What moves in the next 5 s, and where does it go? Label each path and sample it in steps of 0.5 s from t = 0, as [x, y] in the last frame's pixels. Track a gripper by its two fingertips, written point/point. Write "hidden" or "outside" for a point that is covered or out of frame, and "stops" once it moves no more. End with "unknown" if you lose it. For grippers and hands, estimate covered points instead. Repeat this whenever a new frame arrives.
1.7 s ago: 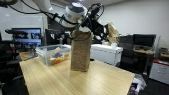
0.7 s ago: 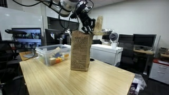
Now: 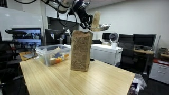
large Chipotle paper bag: [81, 51] [81, 51] [81, 51] [81, 50] [82, 50] [81, 50] [81, 51] [80, 52] [79, 54] stops
aluminum foil lid: [100, 28] [95, 28] [91, 27] [88, 28] [87, 29] [85, 31] [82, 34] [83, 34] [83, 32] hidden hidden
small brown paper bag: [96, 20] [92, 21] [87, 22] [85, 23] [85, 24] [85, 24] hidden hidden hidden hidden hidden
gripper: [92, 30]/[91, 30] [89, 27]/[89, 28] [83, 30]/[82, 30] [81, 31]/[80, 31] [80, 32]/[80, 32] [81, 31]/[78, 33] [82, 32]/[74, 34] [79, 38]/[75, 40] [76, 43]/[75, 43] [78, 40]/[73, 42] [79, 33]/[69, 37]

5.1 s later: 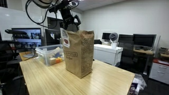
gripper: [79, 31]/[68, 35] [78, 24]/[69, 29] [76, 25]/[67, 30] [74, 27]/[66, 33] [80, 29]/[72, 35] [85, 31]/[77, 36] [84, 33]/[78, 39] [80, 34]/[76, 40] [82, 24]/[78, 29] [87, 22]/[80, 26] [88, 36]/[80, 37]

